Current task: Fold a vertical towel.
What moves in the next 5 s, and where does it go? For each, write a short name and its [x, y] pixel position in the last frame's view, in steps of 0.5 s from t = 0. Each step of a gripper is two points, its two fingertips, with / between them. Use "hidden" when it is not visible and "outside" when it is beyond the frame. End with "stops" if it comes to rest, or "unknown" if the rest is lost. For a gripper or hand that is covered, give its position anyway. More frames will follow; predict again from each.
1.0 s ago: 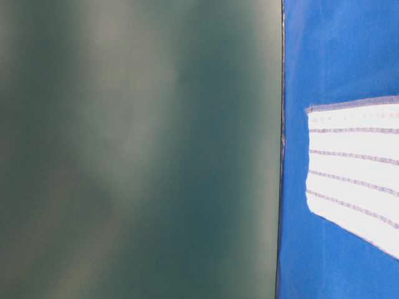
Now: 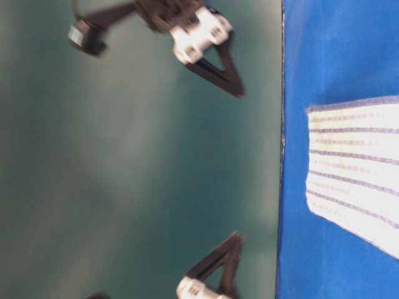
white towel with blue stripes: [358, 171] [358, 171] [358, 171] [358, 171] [346, 170] [332, 168] [330, 167] [341, 167] [365, 167] [376, 167] [376, 168]
left gripper: [242, 235]/[237, 232] [268, 221]/[263, 218] [294, 206]/[290, 204] [315, 195]/[310, 193] [287, 198]/[283, 196] [260, 203]/[256, 200] [265, 213]/[260, 210] [299, 228]/[293, 224] [366, 248]/[357, 242] [397, 257]/[389, 251] [398, 266]/[386, 250]
right gripper: [244, 95]/[240, 97] [270, 103]/[266, 106] [297, 112]/[293, 115] [318, 119]/[314, 123] [292, 120]/[288, 123] [263, 120]/[259, 123] [264, 111]/[260, 114] [293, 101]/[287, 104] [355, 94]/[348, 99] [389, 94]/[381, 100] [392, 94]/[378, 100]

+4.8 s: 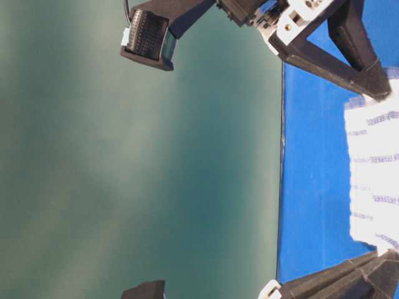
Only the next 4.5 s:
left gripper: [398, 257]/[390, 250] [398, 278]/[381, 249] [303, 289]/[286, 263] [168, 293]/[157, 283] outside outside outside outside outside outside
right gripper: [390, 94]/[382, 100] [395, 95]/[374, 101] [303, 83]/[284, 89] [169, 65]/[161, 72] outside outside outside outside outside outside

